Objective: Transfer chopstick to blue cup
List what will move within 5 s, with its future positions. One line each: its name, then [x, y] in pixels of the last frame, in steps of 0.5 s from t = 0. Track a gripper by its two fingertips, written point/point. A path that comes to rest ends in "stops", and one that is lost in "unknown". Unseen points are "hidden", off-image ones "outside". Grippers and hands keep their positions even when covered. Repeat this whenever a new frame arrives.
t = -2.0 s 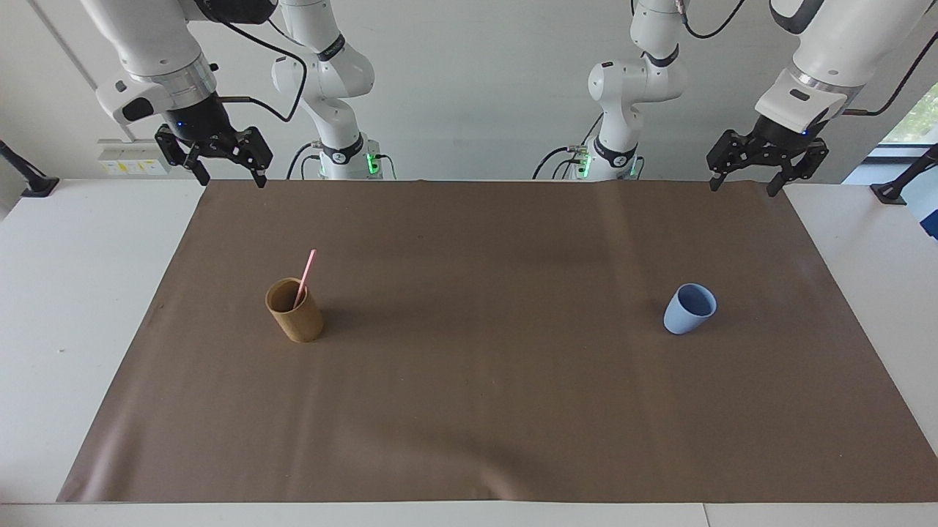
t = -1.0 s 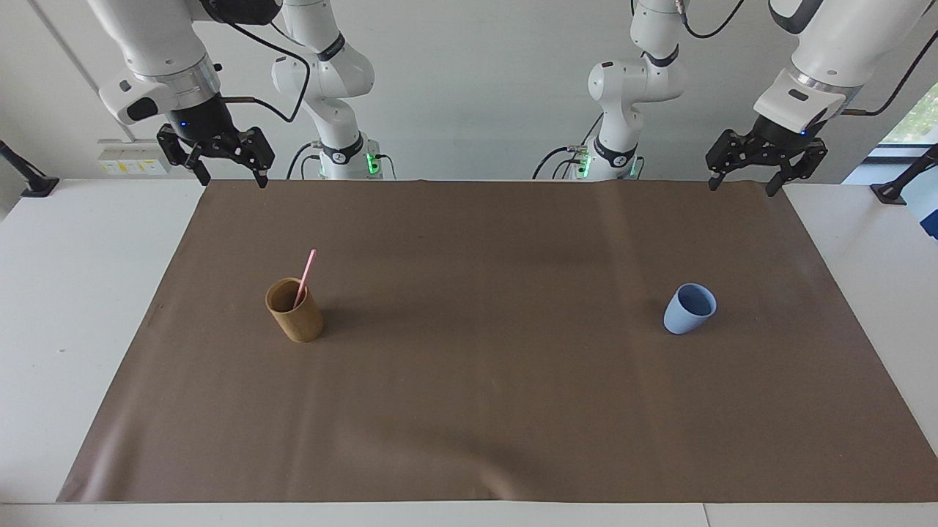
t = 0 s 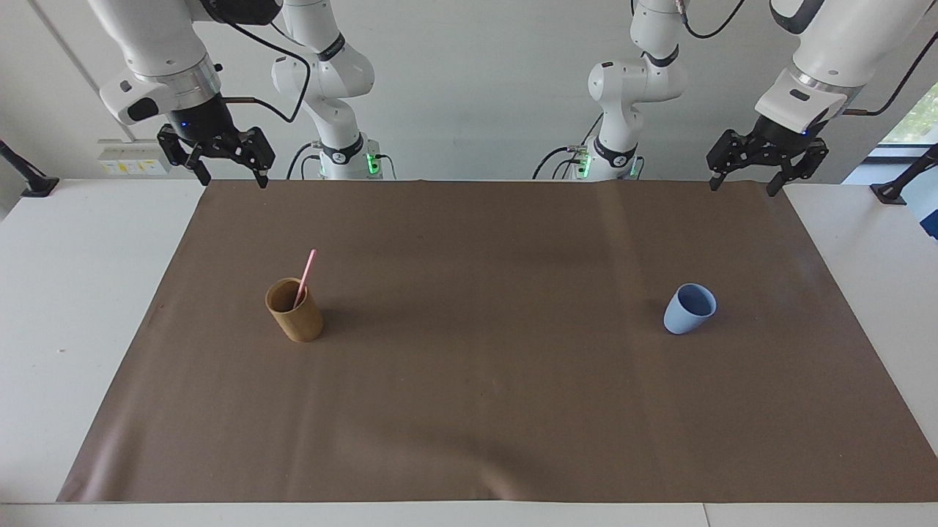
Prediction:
blue cup: [689, 309] [689, 309] [689, 309] [689, 309] [689, 309] [689, 309] [689, 309] [687, 305] [686, 302] [650, 294] [550, 274]
robot's left gripper: [717, 187]/[770, 192] [717, 187]/[771, 192] [718, 187]/[771, 192] [721, 189]/[775, 193] [736, 224]/[788, 226] [725, 269]/[772, 271] [698, 295]/[736, 297] [696, 307]/[710, 308] [703, 304]/[705, 304] [650, 293]/[653, 293] [542, 269]/[545, 269]

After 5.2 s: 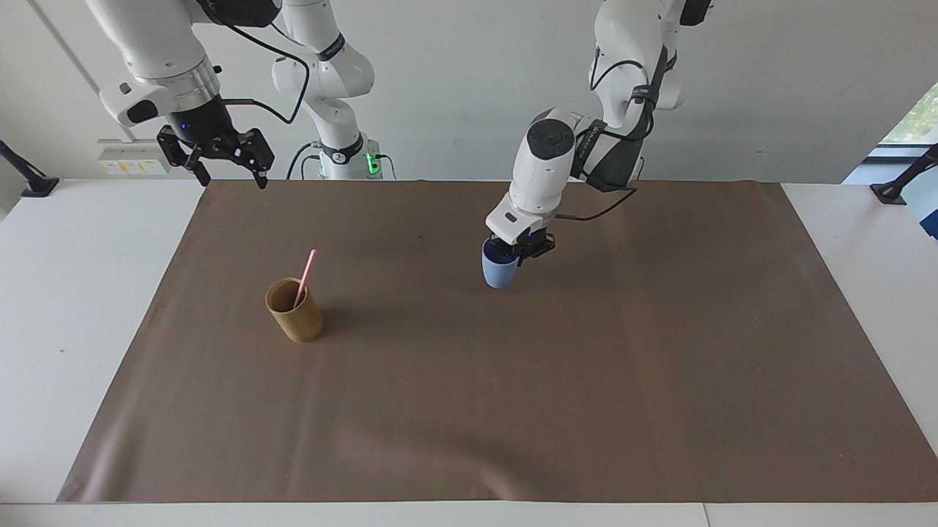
blue cup: [500, 263] [472, 267] stops
robot's left gripper: [516, 264]/[519, 264] [482, 265]/[485, 265] [471, 266]/[493, 267] [475, 256]/[515, 258] [560, 237]/[605, 239] [660, 225]/[710, 232] [703, 174]/[757, 181] [712, 169]/[766, 174] stops
robot's right gripper: [209, 182]/[262, 184] [209, 182]/[262, 185] [210, 183]/[263, 185] [210, 186]/[263, 189] [234, 231]/[283, 235] [273, 280]/[316, 290] [280, 283]/[318, 295] [291, 266]/[326, 277] [308, 267]/[319, 270] [313, 267]/[316, 268] [306, 267]/[310, 268]

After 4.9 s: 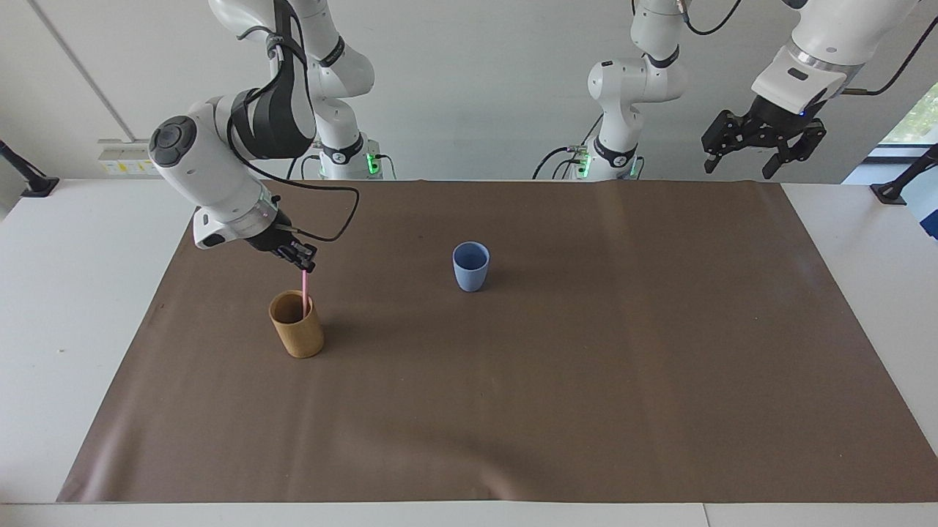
pink chopstick: [305, 300] [298, 294] [303, 260] [363, 233] [448, 206] [464, 205] [467, 218] [467, 235] [474, 238] stops
robot's right gripper: [307, 267]/[311, 268] [296, 255]/[300, 257] [304, 216]/[309, 217] [375, 183]/[380, 184] [453, 163]/[457, 163] [468, 165]/[472, 166] [464, 181]/[469, 182] [465, 198]/[470, 199] [448, 191]/[484, 196] [359, 189]/[406, 191] [259, 187]/[308, 191]

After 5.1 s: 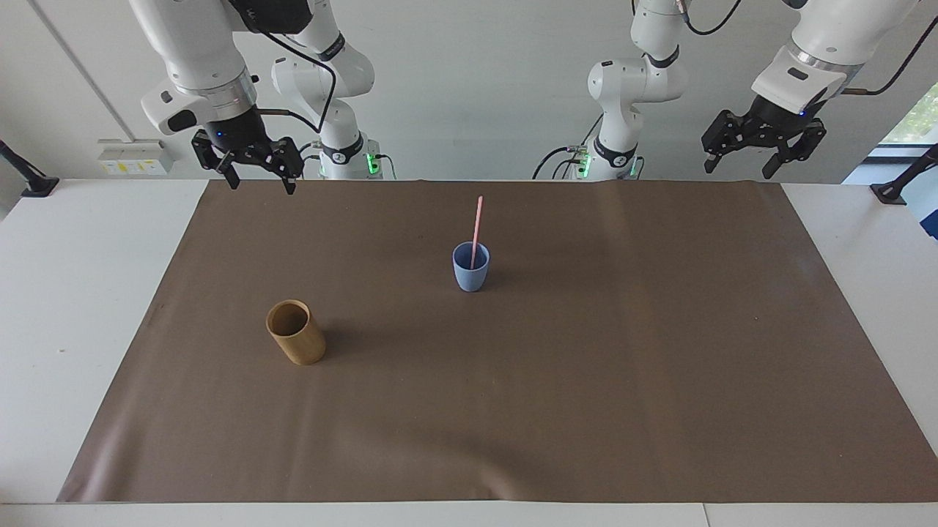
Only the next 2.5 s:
robot's right gripper: [240, 185]/[291, 190] [214, 171]/[266, 177] [223, 165]/[274, 168] [220, 165]/[272, 170] stops

